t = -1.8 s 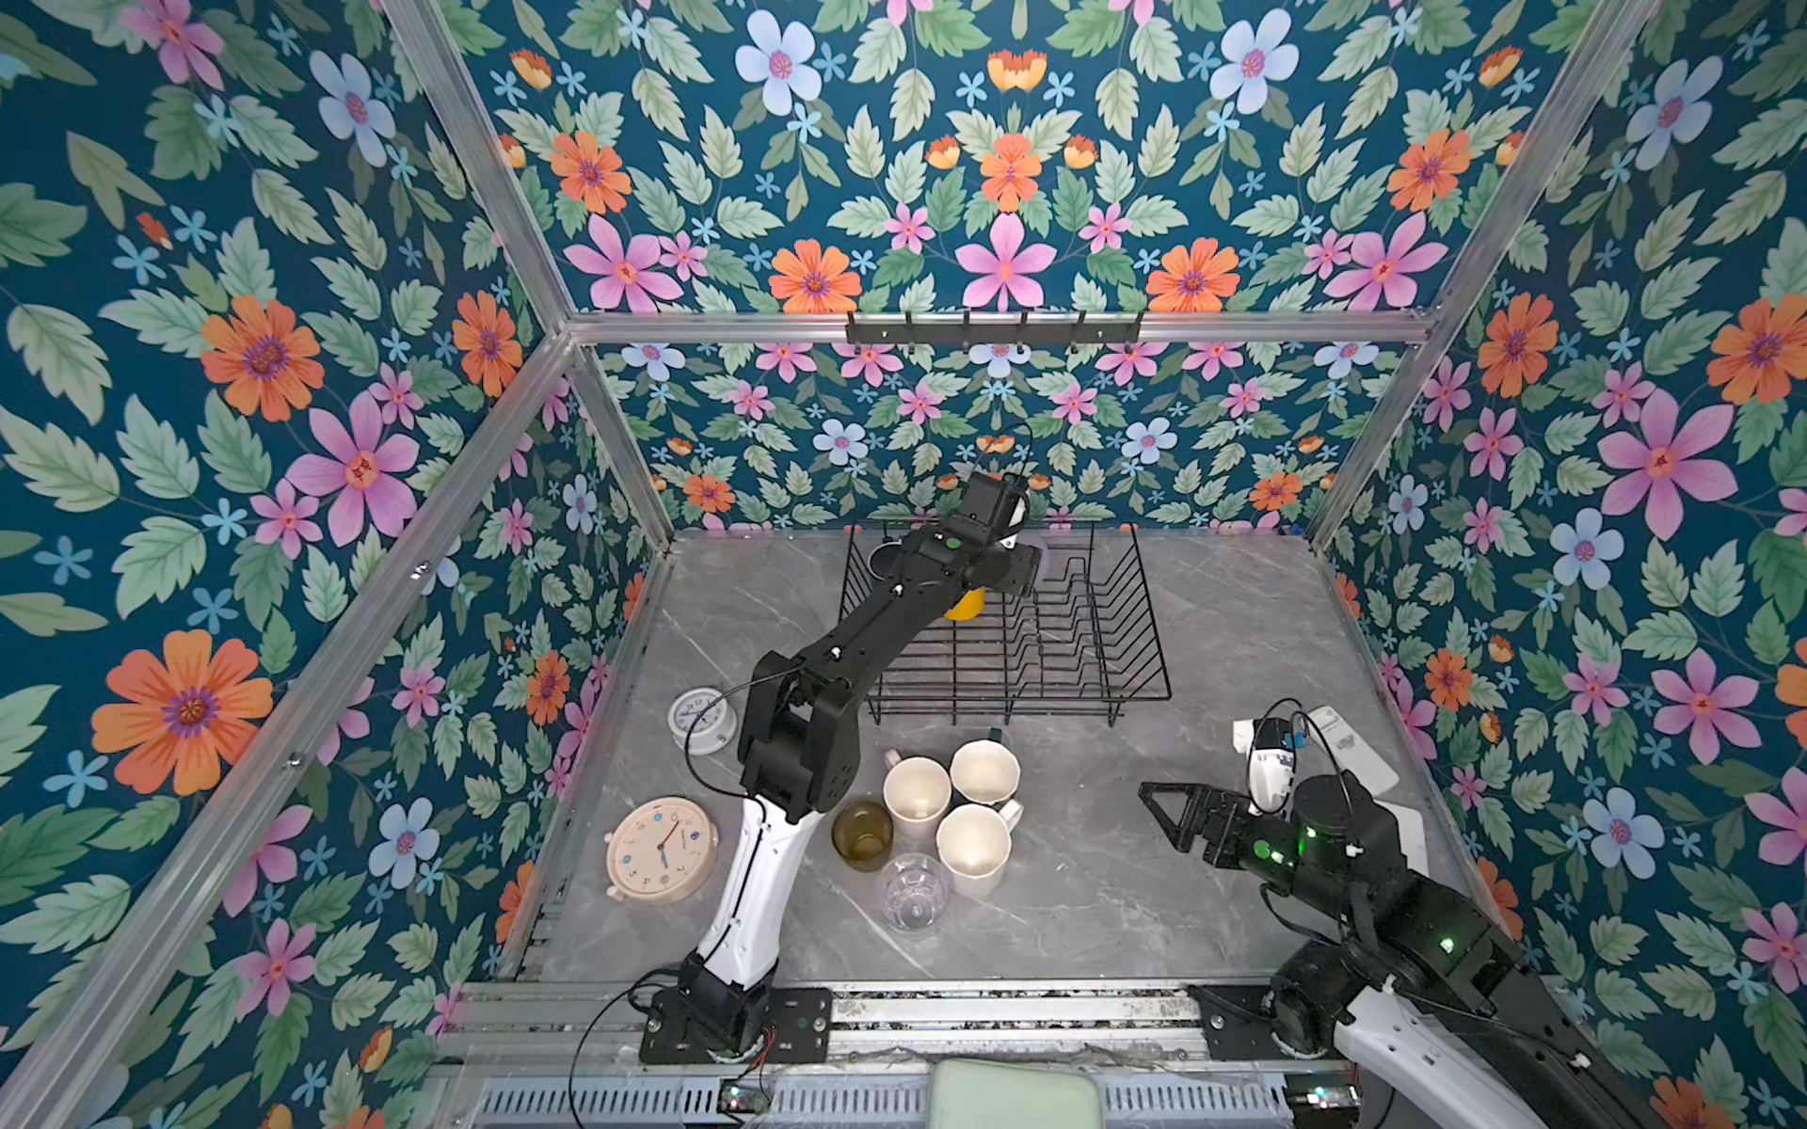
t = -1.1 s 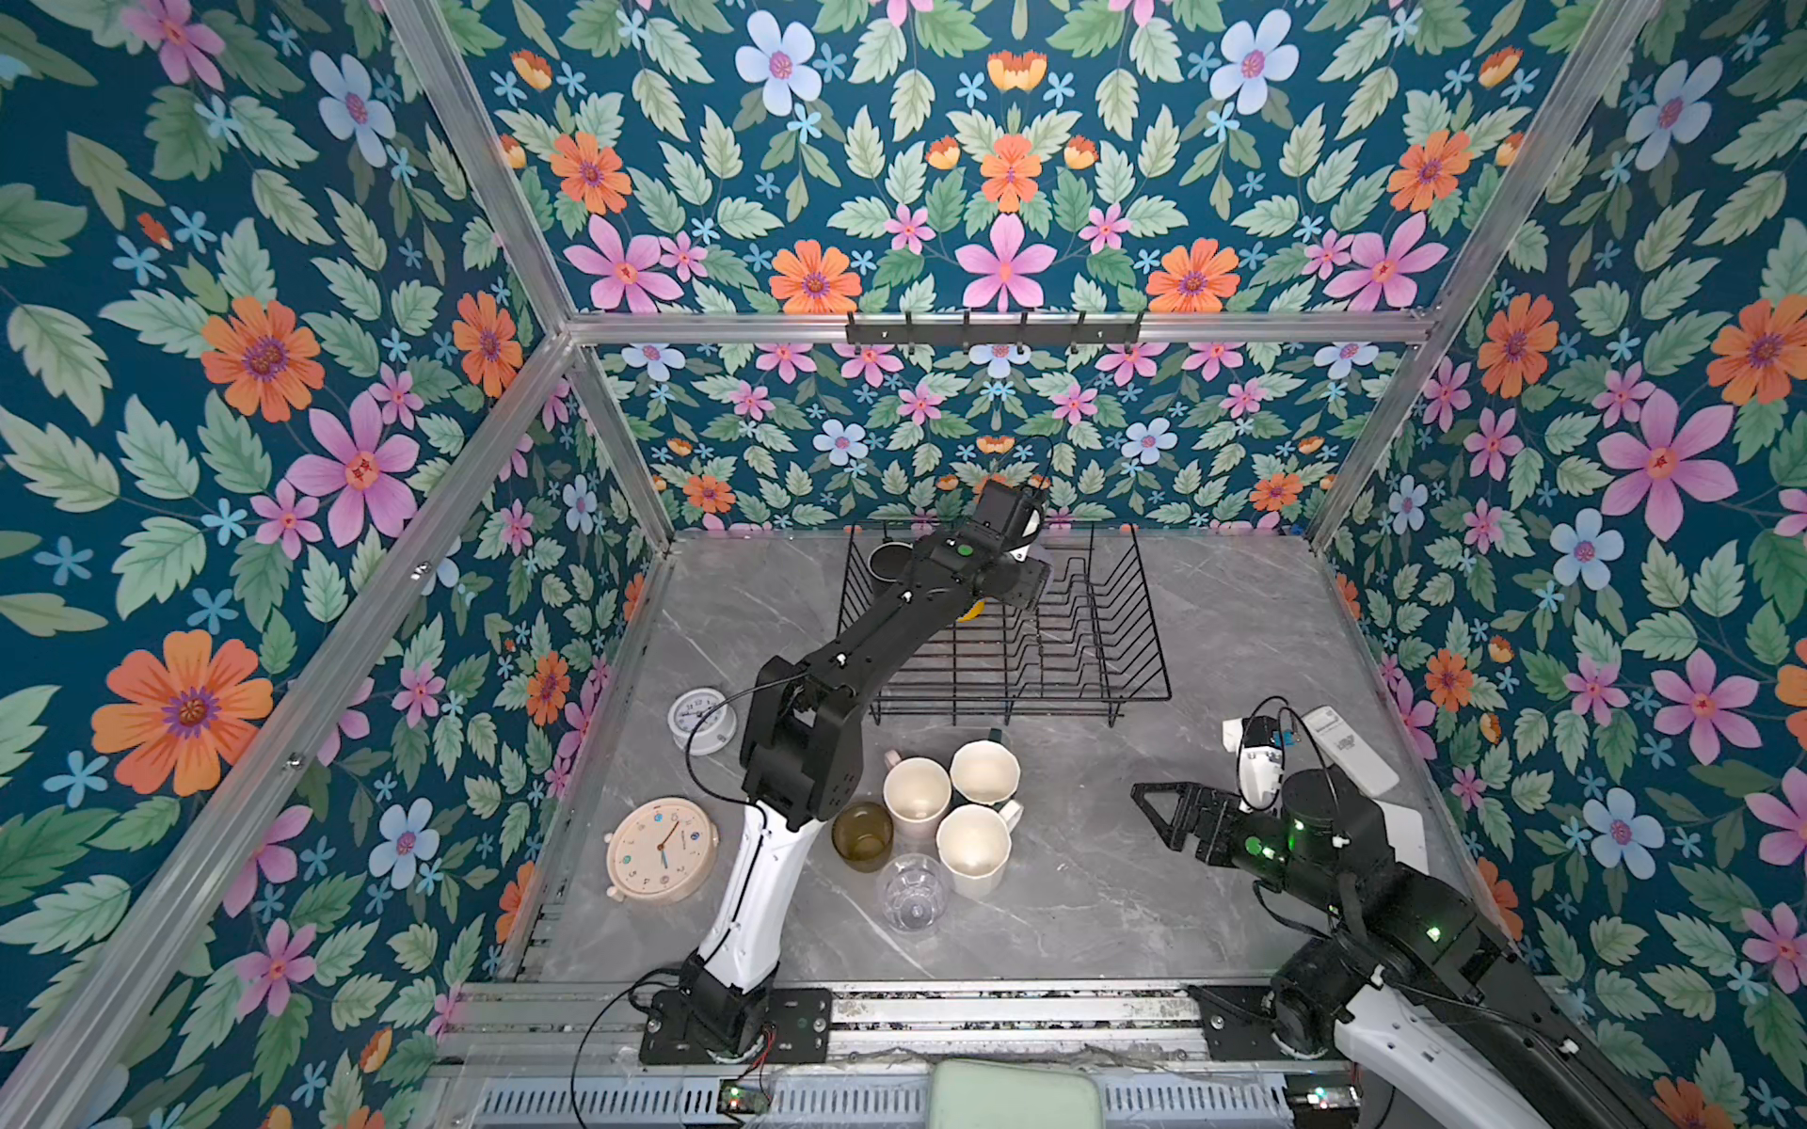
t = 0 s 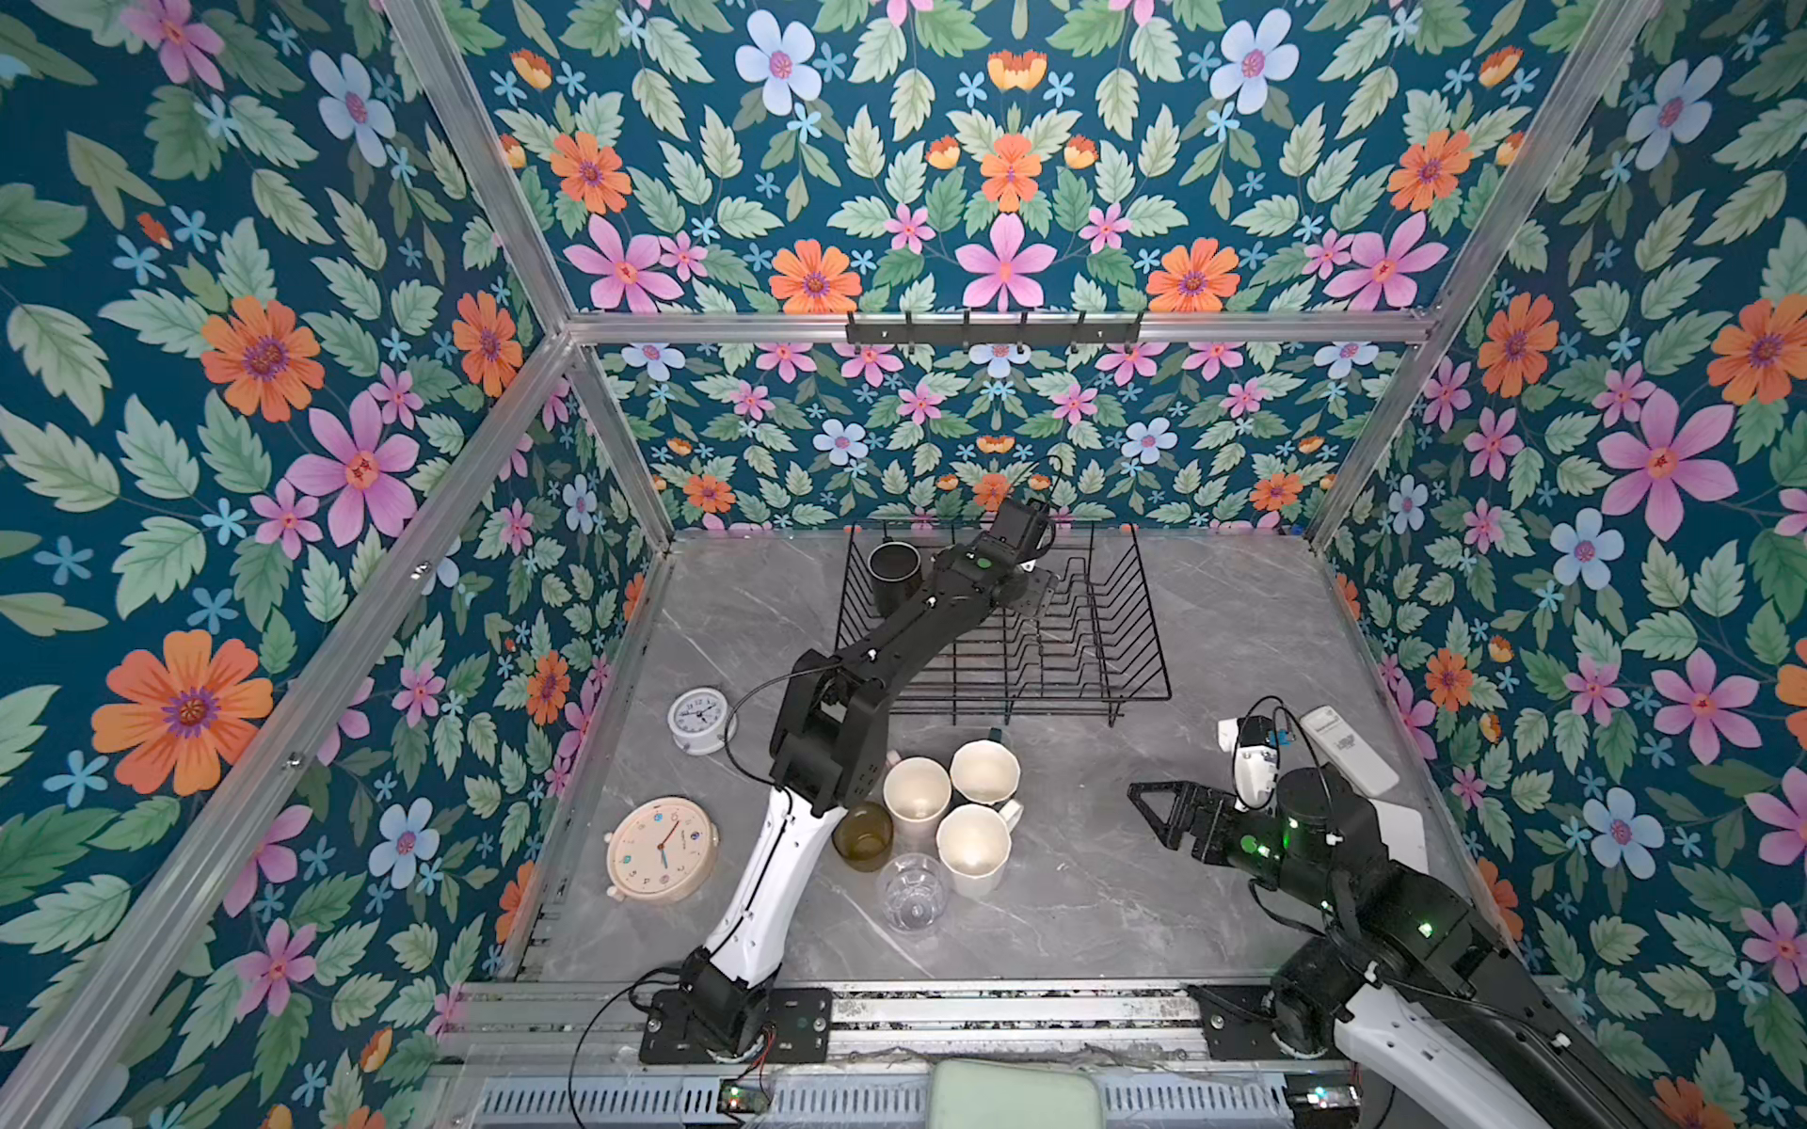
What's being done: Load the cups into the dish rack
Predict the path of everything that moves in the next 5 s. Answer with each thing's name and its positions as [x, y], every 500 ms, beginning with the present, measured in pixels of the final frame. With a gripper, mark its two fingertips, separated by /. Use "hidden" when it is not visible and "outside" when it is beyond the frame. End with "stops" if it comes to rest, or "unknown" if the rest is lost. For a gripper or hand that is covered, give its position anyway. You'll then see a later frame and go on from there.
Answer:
dark green mug with white inside: [985, 773] [985, 773] [985, 773] [985, 773] [985, 773] [985, 773] [985, 778] [997, 779] [1045, 761] [1065, 747] [1031, 743]
robot's left gripper: [999, 571]/[1044, 590] [988, 571]/[1046, 593] [930, 558]/[1000, 567] [834, 622]/[904, 612] [794, 655]/[864, 636] [781, 662]/[851, 641] [776, 666]/[847, 644] [773, 667]/[843, 644] [777, 668]/[846, 646] [856, 648]/[914, 652] [937, 670]/[962, 714]
robot's right gripper: [1128, 792]/[1172, 803] [1129, 791]/[1173, 801] [1116, 786]/[1159, 793] [1073, 796]/[1123, 789] [1020, 776]/[1063, 764] [997, 781]/[1028, 770] [1003, 777]/[1018, 772] [1023, 773]/[1027, 772] [1067, 753]/[1071, 752] [1115, 745]/[1119, 745] [1075, 732]/[1077, 731]

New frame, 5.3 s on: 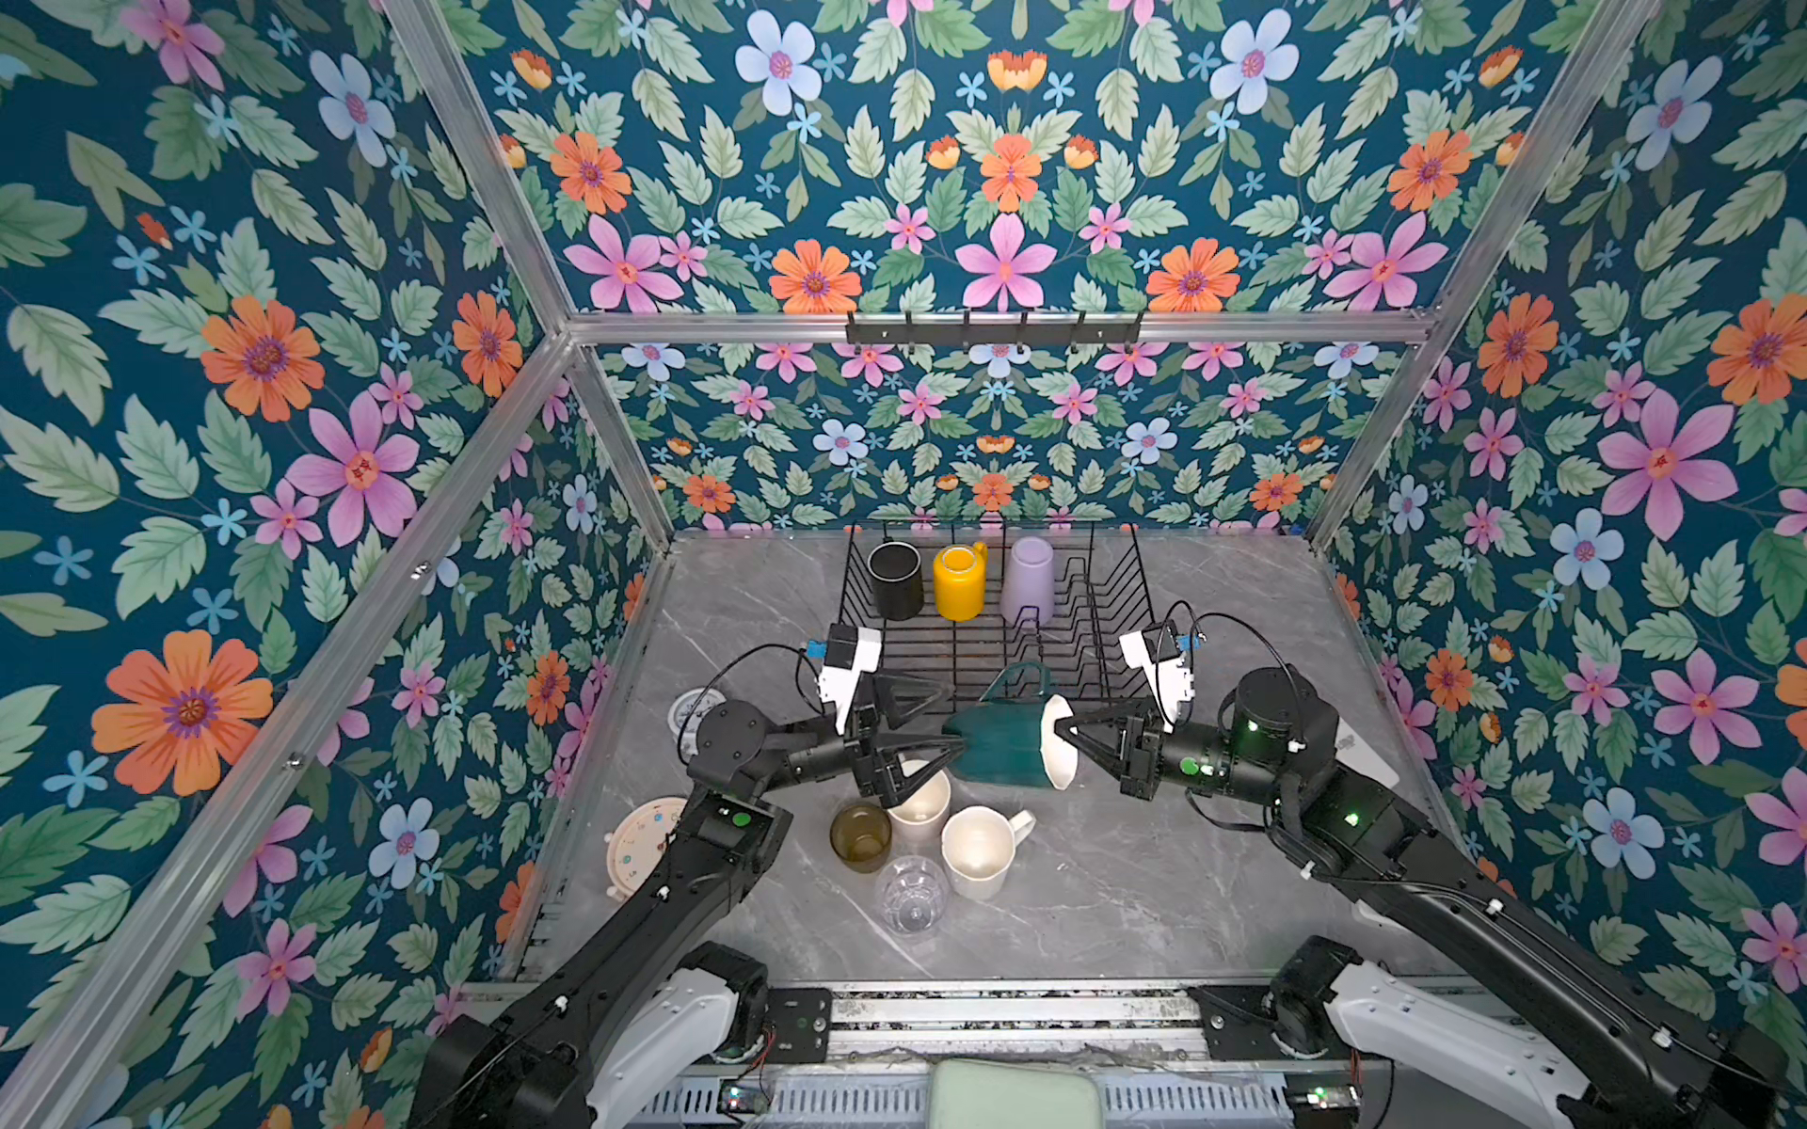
dark green mug with white inside: [1011, 739] [985, 734] [970, 731] [954, 728] [954, 731] [957, 731] [954, 697] [928, 659] [901, 621] [893, 606] [902, 619]
robot's left gripper: [949, 685]/[961, 738] [959, 701]/[960, 761] [963, 703]/[959, 764] [964, 702]/[958, 760] [964, 705]/[957, 752] [965, 701]/[959, 748] [959, 673]/[966, 720] [918, 618]/[962, 636] [881, 602]/[935, 611] [876, 605]/[928, 616] [879, 615]/[928, 628]
robot's right gripper: [1057, 725]/[1059, 723] [1029, 714]/[1031, 712] [1011, 707]/[1012, 705] [1000, 704]/[1000, 702] [996, 703]/[996, 701] [1003, 702]/[1003, 699] [1020, 692]/[1031, 681] [1077, 709]/[1117, 697] [1094, 734]/[1138, 724] [1096, 749]/[1142, 741] [1097, 756]/[1143, 749]

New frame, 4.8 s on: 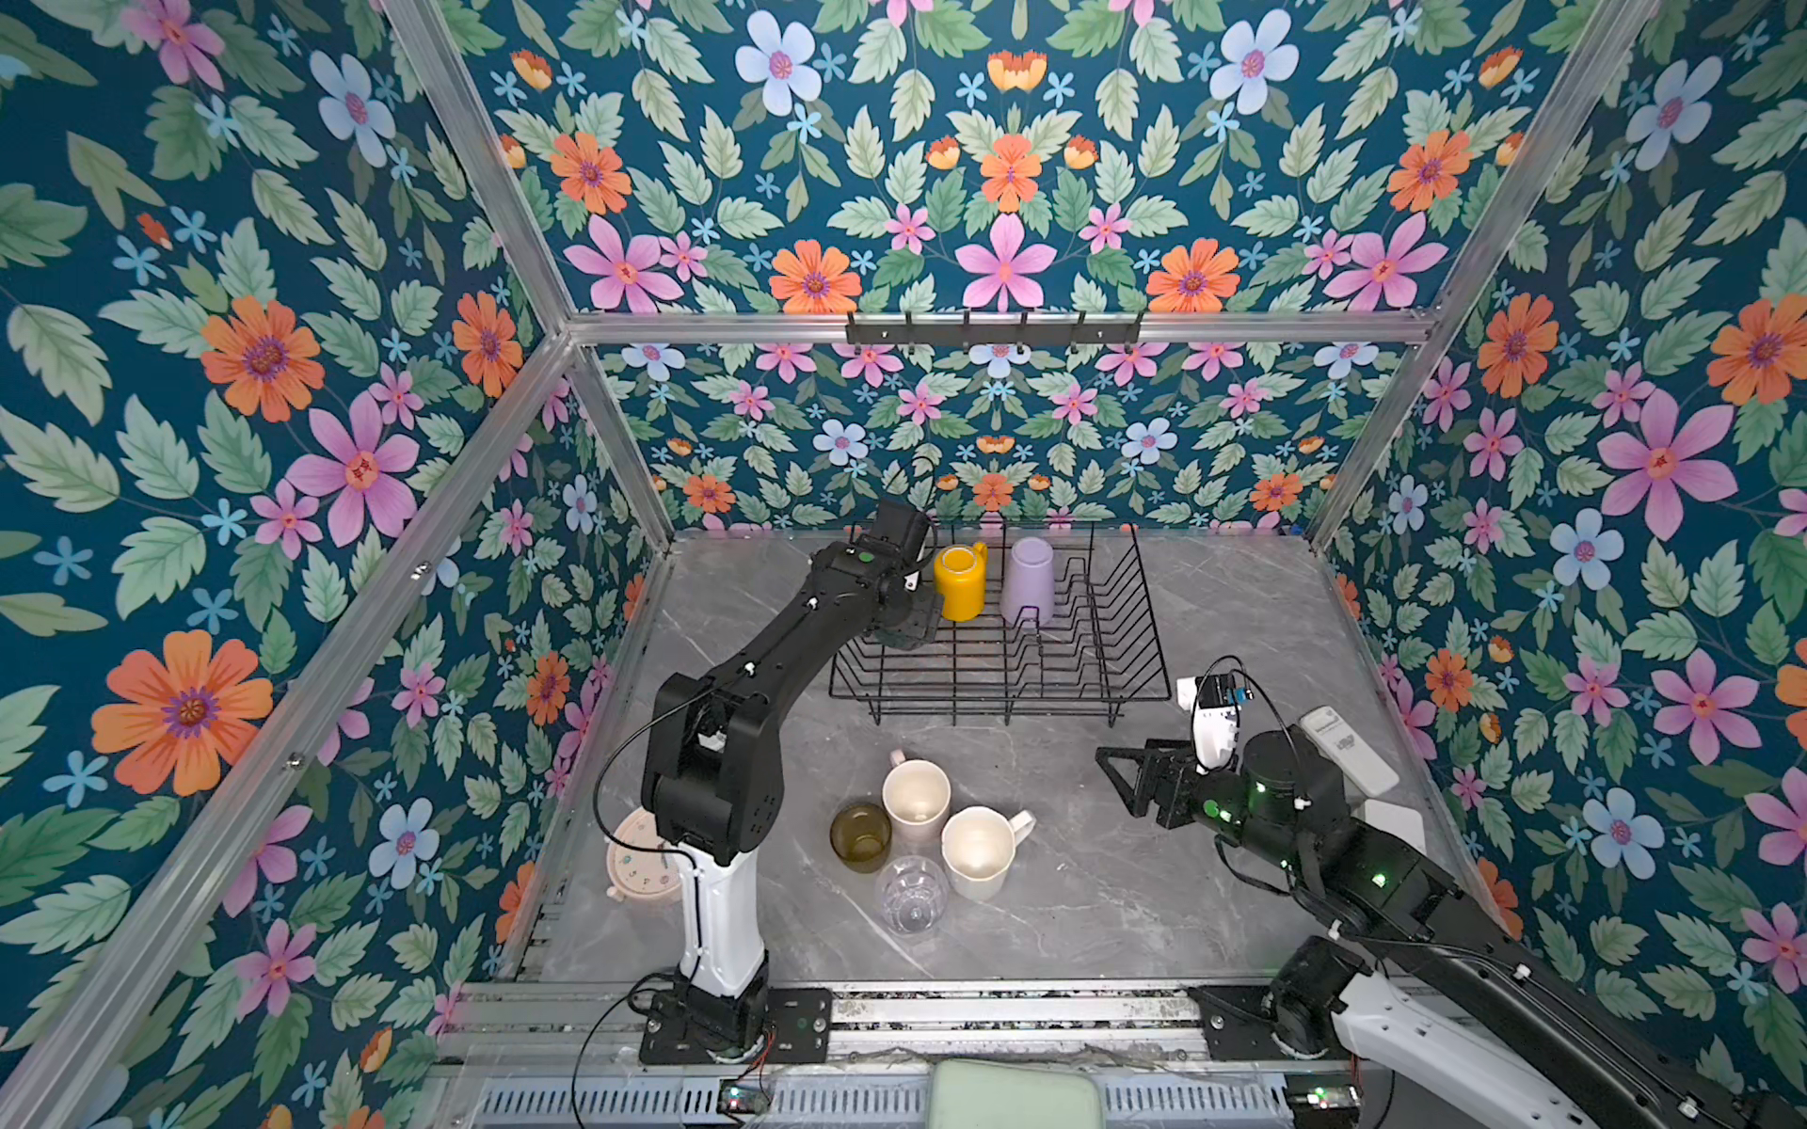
robot's left gripper: [878, 609]/[928, 621] [876, 622]/[925, 636] [874, 613]/[924, 626] [871, 634]/[920, 649] [875, 643]/[923, 660] [877, 639]/[925, 655] [871, 625]/[931, 643] [871, 604]/[934, 621] [820, 657]/[893, 662] [793, 781]/[853, 775] [810, 807]/[854, 803]

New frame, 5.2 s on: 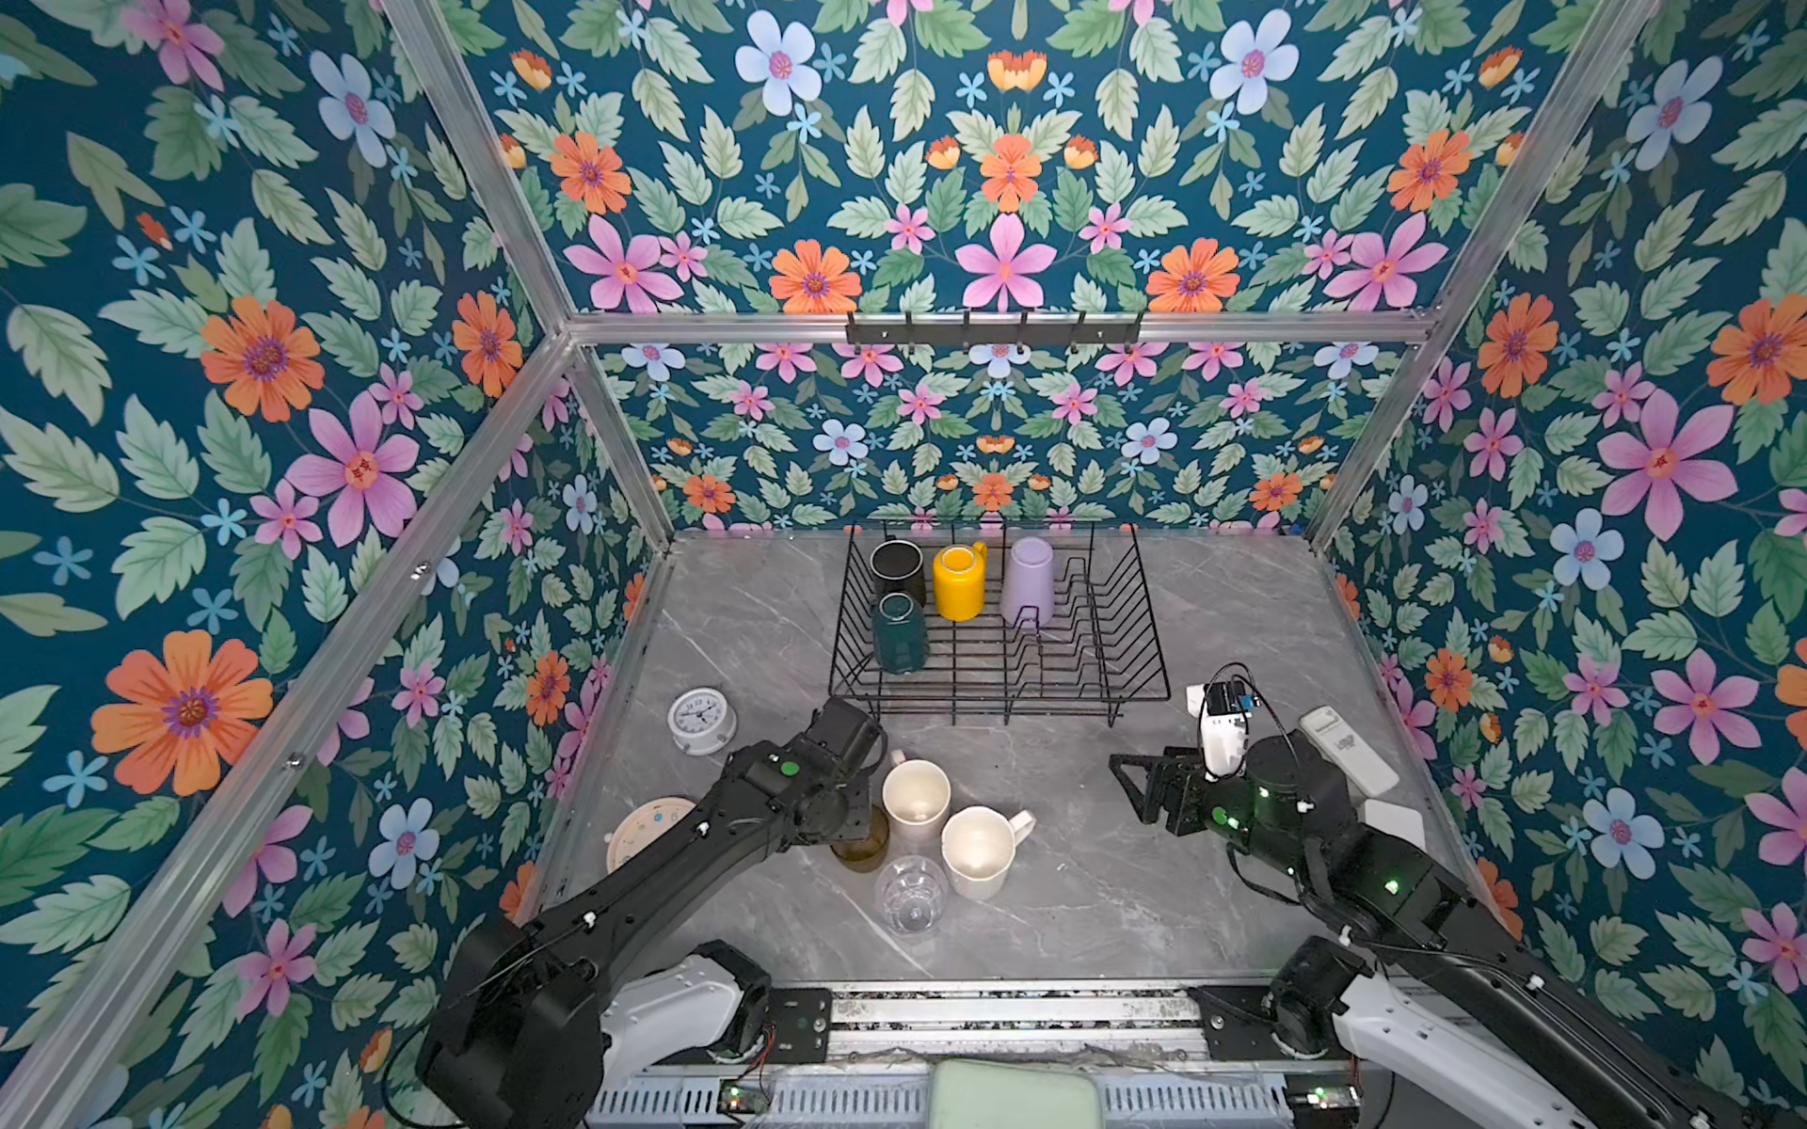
amber glass: [858, 833] [864, 821] [858, 802] [889, 739] [963, 686] [997, 706] [1002, 714] [1006, 716] [1008, 720] [1009, 721] [1028, 711]
robot's left gripper: [821, 821]/[858, 818] [840, 827]/[844, 827] [834, 807]/[838, 807] [813, 718]/[817, 718] [941, 677]/[944, 677] [979, 692]/[981, 693] [987, 700]/[988, 701] [993, 703]/[994, 704] [997, 707]/[998, 708] [998, 711]/[998, 712] [997, 697]/[1004, 703]
robot's right gripper: [1110, 762]/[1161, 754] [1112, 763]/[1162, 756] [1110, 762]/[1160, 754] [1103, 759]/[1153, 750] [1063, 769]/[1091, 747] [1055, 751]/[1066, 725] [1036, 735]/[1045, 716] [1019, 728]/[1025, 712] [1007, 726]/[1013, 711] [1003, 724]/[1006, 714] [1017, 723]/[1025, 709]

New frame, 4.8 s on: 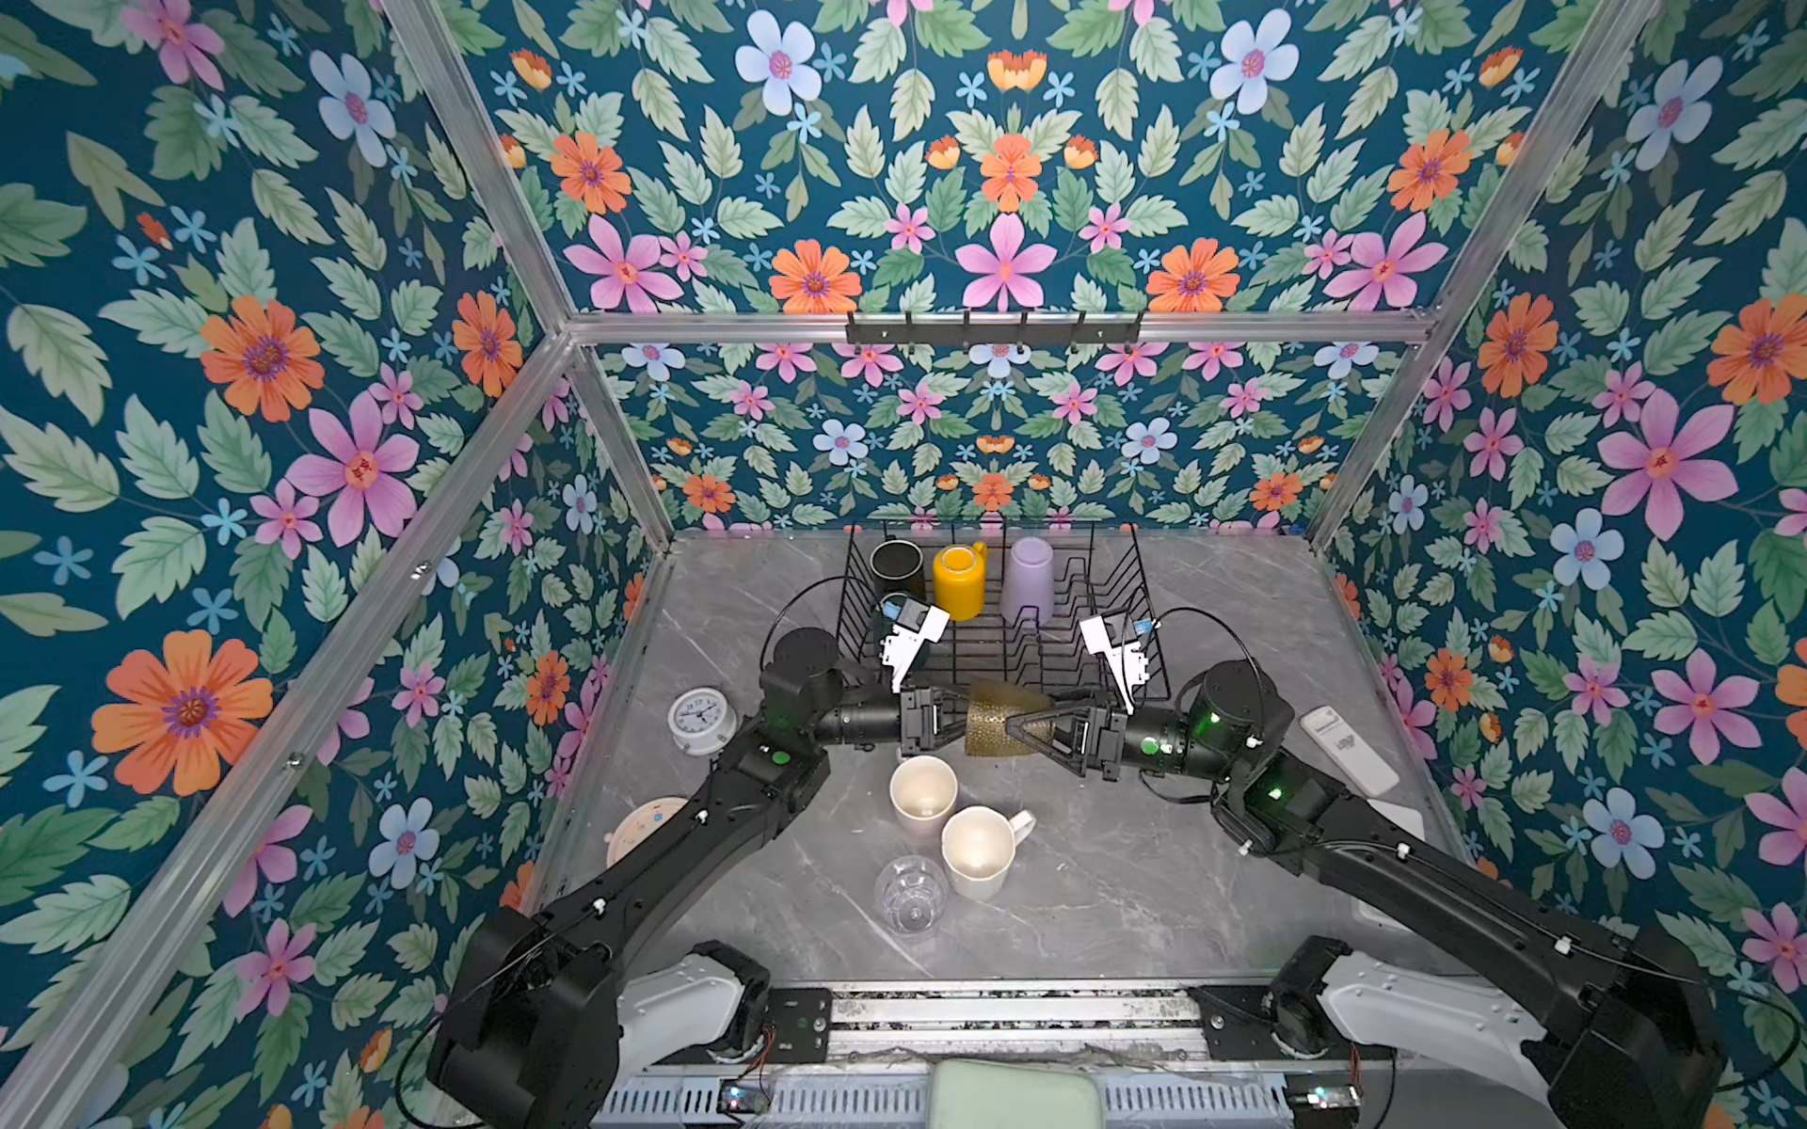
amber glass: [1011, 720] [1053, 697] [1115, 621] [1138, 577] [1110, 570] [1092, 574] [1087, 581] stops
robot's left gripper: [1000, 706]/[1001, 707] [974, 681]/[1001, 696] [829, 676]/[894, 668] [768, 709]/[838, 688] [759, 714]/[830, 691] [749, 725]/[820, 699] [748, 733]/[818, 706] [743, 759]/[811, 727] [787, 789]/[844, 764] [821, 834]/[867, 818] [844, 859]/[892, 851]
robot's right gripper: [1008, 722]/[1013, 708] [1052, 705]/[1066, 692] [1110, 622]/[1149, 619] [1133, 569]/[1177, 567] [1100, 566]/[1139, 562] [1082, 567]/[1119, 562] [1077, 581]/[1112, 575] [1068, 582]/[1115, 574] [1085, 573]/[1136, 571] [1101, 600]/[1152, 603] [1102, 631]/[1152, 633]

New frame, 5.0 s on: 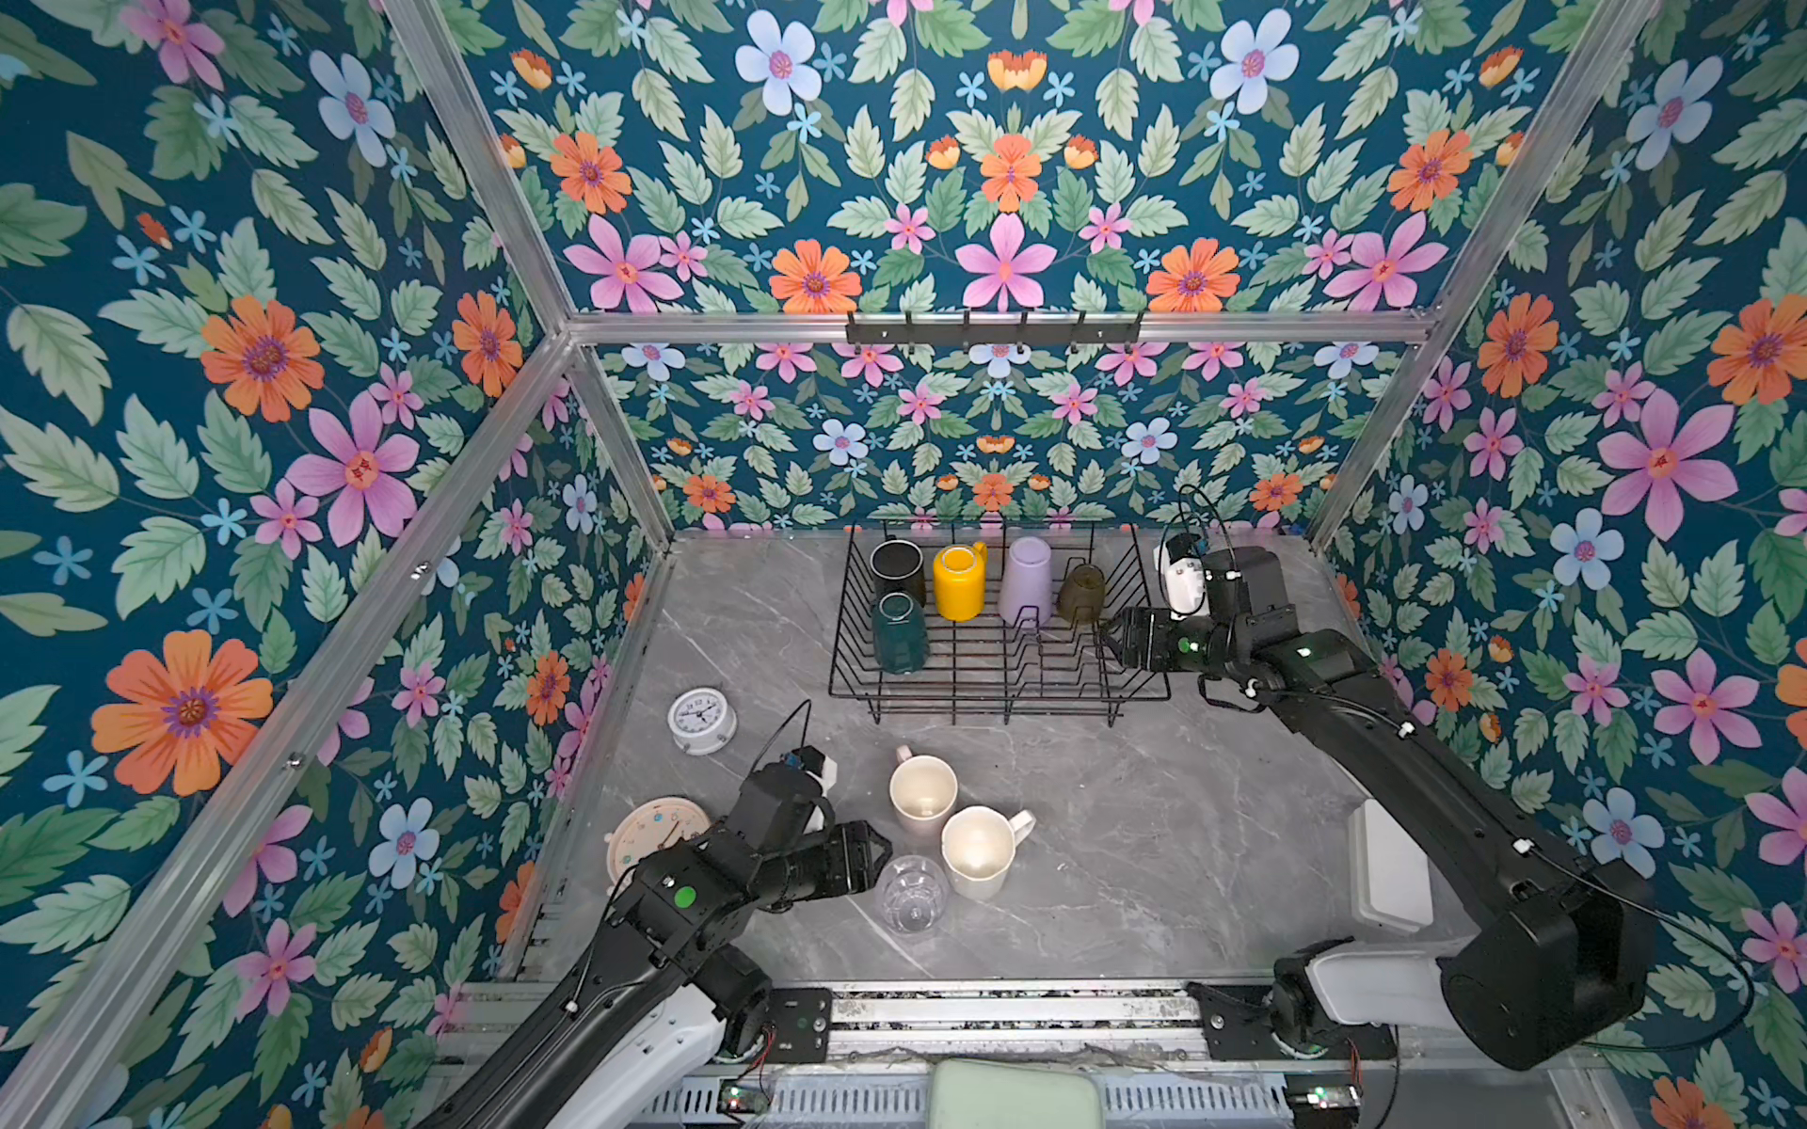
clear glass: [909, 895] [908, 895] [907, 895] [902, 889] [895, 850] [937, 779] [975, 727] [1023, 724] [1042, 732] stops
robot's left gripper: [844, 859]/[892, 851] [867, 889]/[910, 890] [874, 889]/[896, 890] [875, 895]/[878, 895] [848, 848]/[851, 848] [895, 771]/[898, 772] [944, 727]/[946, 727] [990, 717]/[991, 718] [1005, 720]/[1006, 721] stops
robot's right gripper: [1102, 631]/[1152, 633] [1105, 648]/[1155, 650] [1106, 659]/[1156, 662] [1106, 662]/[1155, 665] [1102, 662]/[1147, 664] [1085, 679]/[1114, 667] [1096, 723]/[1097, 685] [1103, 742]/[1102, 692] [1060, 751]/[1061, 701] [1042, 757]/[1043, 711] [1042, 756]/[1039, 722]

